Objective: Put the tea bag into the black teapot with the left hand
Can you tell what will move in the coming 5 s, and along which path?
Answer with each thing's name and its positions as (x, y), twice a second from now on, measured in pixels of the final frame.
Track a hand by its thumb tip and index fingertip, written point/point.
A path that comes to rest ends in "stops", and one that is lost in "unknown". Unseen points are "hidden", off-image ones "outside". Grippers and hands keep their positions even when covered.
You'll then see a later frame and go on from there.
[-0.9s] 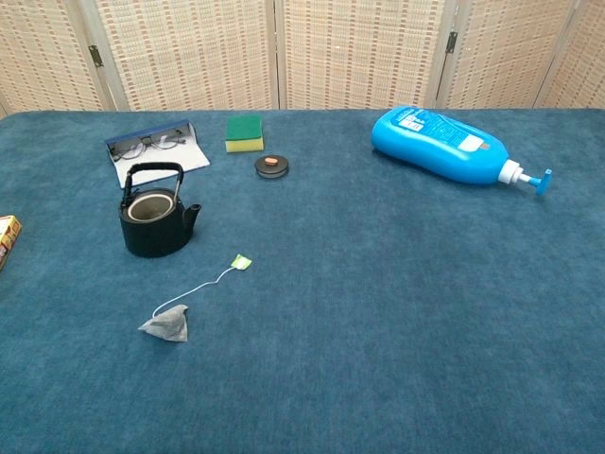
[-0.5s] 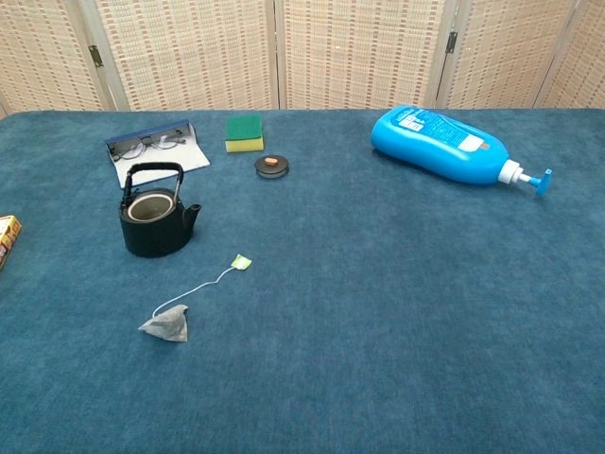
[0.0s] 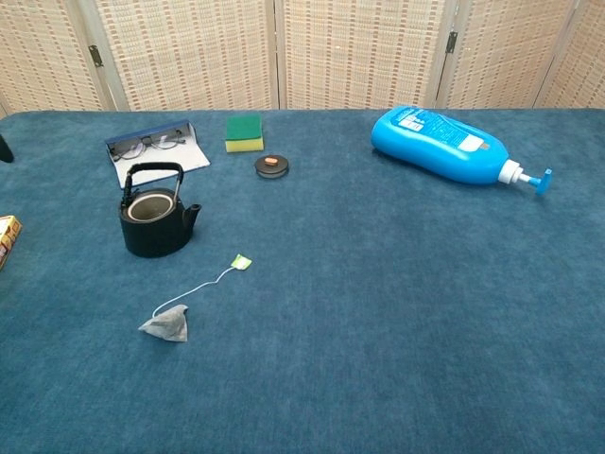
tea bag with string and tag: (168, 323) (168, 323) (168, 323) (168, 323) (168, 323) (168, 323) (168, 323) (168, 323) (168, 323) (177, 286) (207, 181)
left robot hand: (0, 201)/(10, 159) (116, 221)/(155, 193) (181, 225)/(206, 204) (224, 237)/(238, 220) (233, 257)/(245, 244) (236, 264)/(246, 253) (237, 268)/(245, 258) (237, 270)/(239, 263) (233, 255)/(234, 249) (204, 169)/(205, 162) (158, 65)/(158, 58)

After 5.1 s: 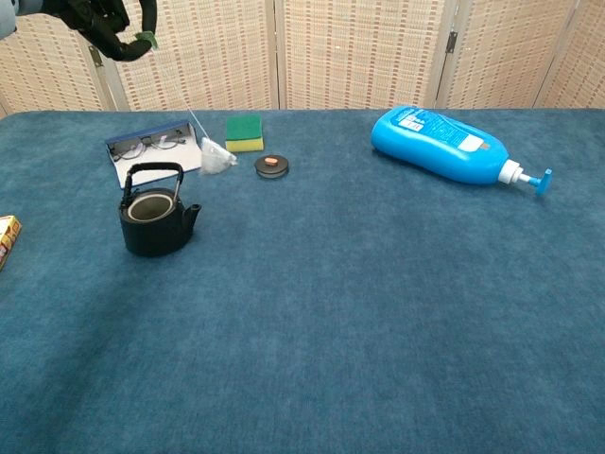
tea bag with string and tag: (215, 157) (147, 188) (149, 201) (149, 202) (149, 202) (149, 202) (149, 202) (149, 203) (147, 205) (150, 214) (152, 214)
left robot hand: (148, 44)/(148, 37) (133, 65)/(132, 59) (131, 101)/(131, 95) (72, 169)/(72, 162) (60, 213)/(76, 212) (52, 245)/(84, 167) (82, 255)/(137, 191) (119, 249)/(171, 195) (114, 253)/(165, 203) (118, 272)/(160, 211) (113, 241)/(161, 180)

